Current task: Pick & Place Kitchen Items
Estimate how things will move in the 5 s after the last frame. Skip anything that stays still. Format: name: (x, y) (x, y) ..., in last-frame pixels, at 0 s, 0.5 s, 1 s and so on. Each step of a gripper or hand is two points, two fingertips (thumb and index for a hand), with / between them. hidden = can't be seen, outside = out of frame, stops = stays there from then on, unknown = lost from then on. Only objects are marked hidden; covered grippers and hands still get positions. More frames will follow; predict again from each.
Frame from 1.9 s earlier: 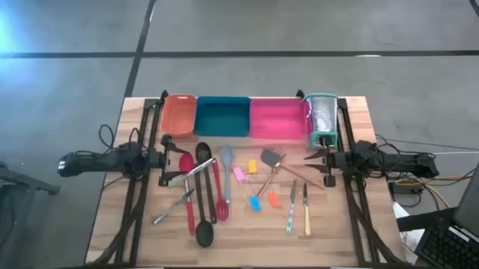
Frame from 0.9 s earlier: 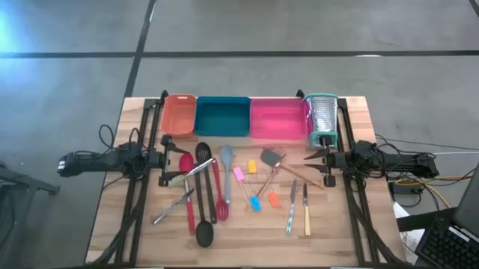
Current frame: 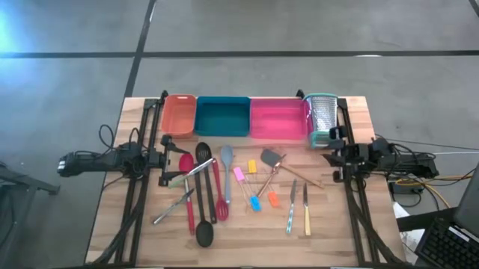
robot's left gripper: (192, 155)/(190, 173) (192, 155)/(190, 173) (192, 155)/(190, 173) (192, 155)/(190, 173) (192, 155)/(190, 173) (190, 151)/(188, 169) (185, 146)/(181, 164) (181, 129)/(184, 143) (186, 134)/(193, 149) (187, 147)/(193, 161) (189, 152)/(193, 169)
robot's right gripper: (322, 154)/(321, 149) (330, 141)/(331, 137) (309, 132)/(310, 128) (271, 130)/(272, 128) (274, 135)/(275, 134) stops

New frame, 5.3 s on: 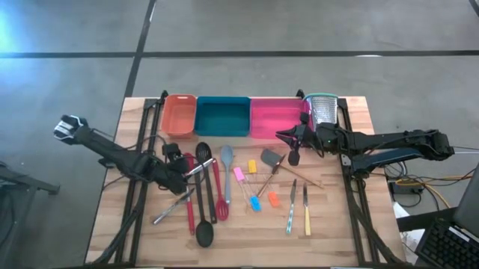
green-handled knife: (191, 173) (191, 173) (191, 173) (191, 173) (191, 173) (191, 173) (191, 173) (192, 172) (192, 171) (193, 156) (191, 133)
robot's left gripper: (189, 158)/(193, 174) (190, 160)/(193, 176) (191, 163)/(192, 179) (191, 164)/(192, 179) (191, 167)/(192, 180) (189, 168)/(190, 180) (190, 169)/(190, 180) (193, 173)/(193, 176) (194, 175)/(194, 176) (197, 164)/(197, 165) (194, 125)/(194, 126)

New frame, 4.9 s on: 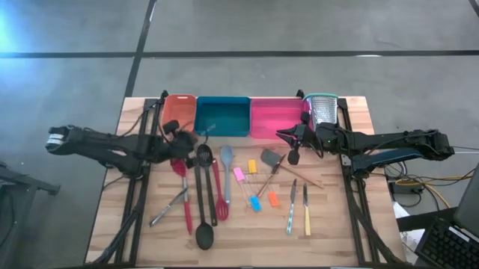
green-handled knife: (194, 140) (182, 115) (178, 109) (177, 110) (179, 113) stops
robot's left gripper: (196, 136)/(197, 137) (188, 106)/(189, 107) (181, 101)/(182, 101) (181, 103)/(182, 104) (180, 108)/(181, 108) (181, 111)/(182, 111) (180, 110)/(183, 113) (181, 109)/(185, 113) (178, 107)/(183, 110) (180, 112)/(184, 115) (193, 126)/(195, 129)

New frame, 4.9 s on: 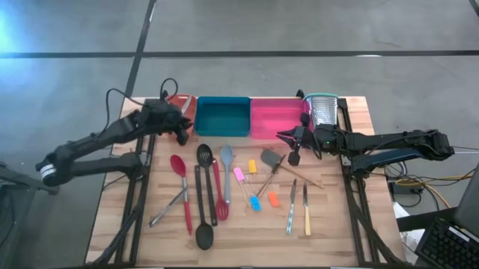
black solid spoon: (201, 211) (201, 211) (201, 211) (201, 211) (201, 211) (202, 211) (203, 211) (205, 211) (210, 204) (212, 185) (213, 157)
robot's left gripper: (191, 121)/(193, 125) (196, 143)/(197, 146) (196, 163)/(196, 167) (200, 177)/(199, 182) (203, 179)/(199, 188) (199, 182)/(194, 190) (202, 184)/(197, 191) (202, 185)/(198, 190) (200, 183)/(199, 185) (203, 181)/(202, 182) (207, 149)/(207, 149)

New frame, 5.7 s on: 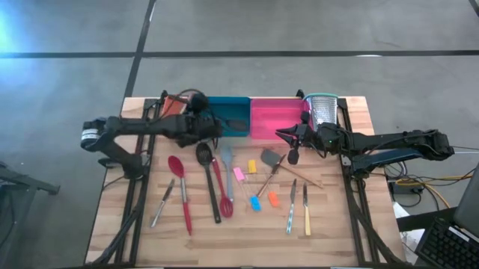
hand on the left: outside outside outside (173, 268)/(164, 258) (179, 268)/(171, 255) (184, 267)/(176, 253) (184, 267)/(177, 253) (180, 267)/(172, 254) outside outside outside
robot's left gripper: (192, 99)/(192, 100) (197, 87)/(196, 88) (194, 86)/(193, 87) (197, 89)/(196, 90) (201, 93)/(200, 94) (203, 93)/(201, 96) (202, 94)/(199, 98) (200, 83)/(197, 88) (205, 83)/(205, 88) (197, 94)/(200, 100) (201, 116)/(205, 121)

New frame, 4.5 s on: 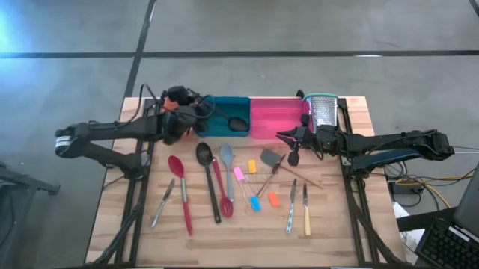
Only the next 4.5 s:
robot's left gripper: (197, 94)/(200, 100) (201, 116)/(205, 121) (208, 132)/(211, 138) (204, 116)/(208, 122) stops
robot's right gripper: (276, 135)/(276, 134) (276, 135)/(276, 134) (271, 140)/(272, 138) (268, 162)/(269, 160) (275, 173)/(275, 171) (276, 177)/(275, 172) (270, 181)/(268, 175) stops

